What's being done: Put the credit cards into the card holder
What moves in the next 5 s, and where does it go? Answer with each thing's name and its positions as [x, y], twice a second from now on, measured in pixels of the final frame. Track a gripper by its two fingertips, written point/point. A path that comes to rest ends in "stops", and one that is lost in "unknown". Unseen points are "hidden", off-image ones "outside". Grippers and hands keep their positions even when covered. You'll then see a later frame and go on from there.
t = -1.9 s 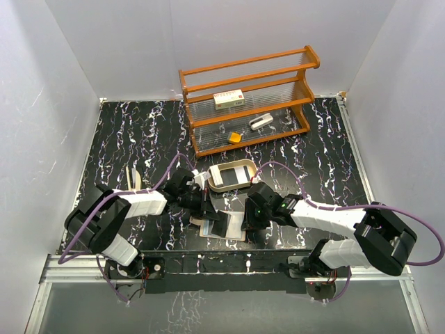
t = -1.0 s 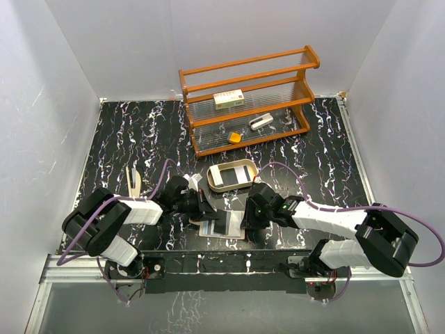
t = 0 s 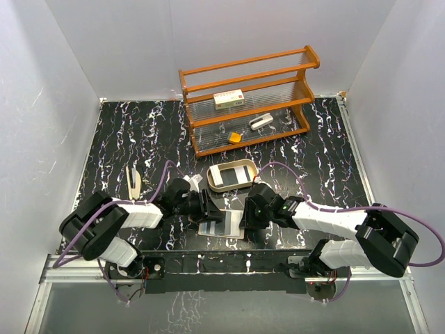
robot's left gripper: [218, 217]/[223, 215] [214, 217]/[222, 213] [217, 218]/[224, 214] [220, 219]/[227, 215] [218, 216]/[226, 212] [191, 216]/[204, 213] [187, 225]/[197, 223] [194, 225]/[199, 223] [197, 224]/[200, 223] [200, 225]/[203, 224] [201, 226]/[204, 225]
robot's right gripper: [240, 225]/[246, 226] [239, 222]/[246, 223] [239, 223]/[244, 224] [236, 221]/[241, 222] [235, 221]/[243, 221] [232, 219]/[241, 221] [227, 222]/[235, 224] [220, 219]/[229, 221] [224, 219]/[235, 221] [218, 220]/[229, 222] [218, 217]/[230, 219]

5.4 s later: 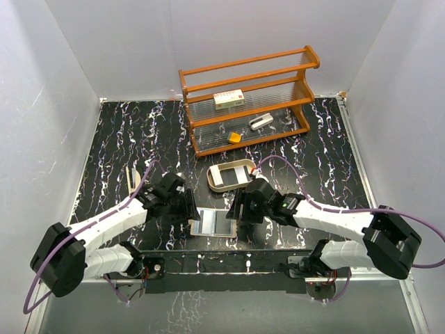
robot's left gripper: [188, 221]/[199, 218] [188, 225]/[198, 222] [200, 226]/[201, 226] [201, 226]/[202, 225] [201, 226]/[202, 226] [201, 226]/[202, 226] [202, 225]/[204, 224] [204, 223]/[207, 222] [193, 218]/[198, 216] [183, 215]/[185, 214] [195, 216]/[196, 215]
robot's right gripper: [227, 216]/[241, 218] [224, 220]/[237, 222] [223, 217]/[236, 219] [219, 213]/[230, 216] [221, 215]/[226, 217] [222, 217]/[227, 218] [227, 218]/[229, 219] [222, 217]/[227, 218] [214, 219]/[219, 220] [213, 221]/[217, 221] [205, 219]/[211, 218]

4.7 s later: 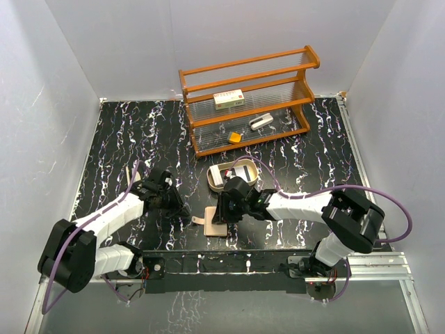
robot's left gripper: [187, 214]/[189, 213] [196, 217]/[197, 216] [194, 220]/[197, 218] [189, 223]/[192, 221] [182, 221]/[185, 219] [193, 227]/[194, 226] [200, 221]/[201, 220] [202, 219]/[203, 218] [201, 226]/[202, 225] [196, 230]/[197, 229] [202, 226]/[203, 226]
robot's right gripper: [213, 221]/[217, 221] [202, 218]/[208, 217] [207, 215]/[213, 215] [214, 216]/[218, 215] [214, 219]/[219, 219] stops

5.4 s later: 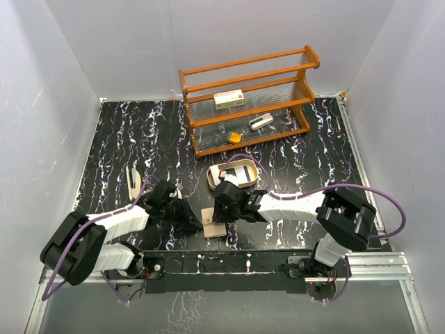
robot's left gripper: [201, 227]/[203, 226] [203, 228]/[204, 227] [203, 229]/[205, 227] [203, 228]/[205, 227] [203, 229]/[205, 227] [203, 213]/[206, 211] [208, 213]/[210, 212] [208, 214]/[210, 212] [206, 214]/[208, 213] [211, 220]/[212, 220] [211, 223]/[212, 223]

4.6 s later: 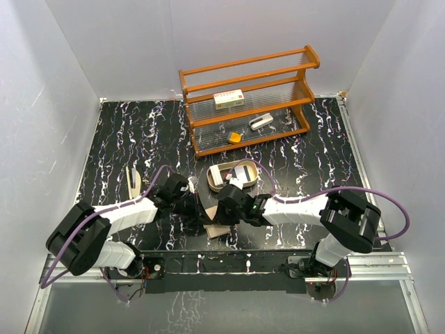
robot's left gripper: [211, 223]/[212, 222] [210, 223]/[212, 223] [210, 223]/[211, 222] [210, 223]/[211, 222] [211, 222]/[212, 222] [211, 222]/[212, 222] [212, 218]/[213, 218] [212, 215]/[213, 215] [212, 220]/[213, 220] [211, 220]/[212, 219] [195, 183]/[204, 180]
robot's right gripper: [214, 221]/[216, 221] [214, 222]/[216, 222] [215, 222]/[217, 223] [215, 221]/[218, 221] [216, 220]/[220, 220] [218, 219]/[221, 219] [218, 220]/[221, 220] [217, 220]/[220, 220] [217, 220]/[220, 220] [216, 220]/[221, 220] [212, 194]/[233, 194]

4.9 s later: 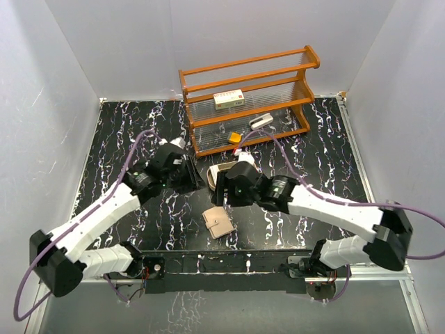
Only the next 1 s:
robot's left gripper: [200, 187]/[206, 185] [172, 169]/[196, 163] [164, 180]/[187, 175]
robot's right gripper: [212, 200]/[231, 199] [225, 175]/[251, 177] [238, 173]/[263, 178]

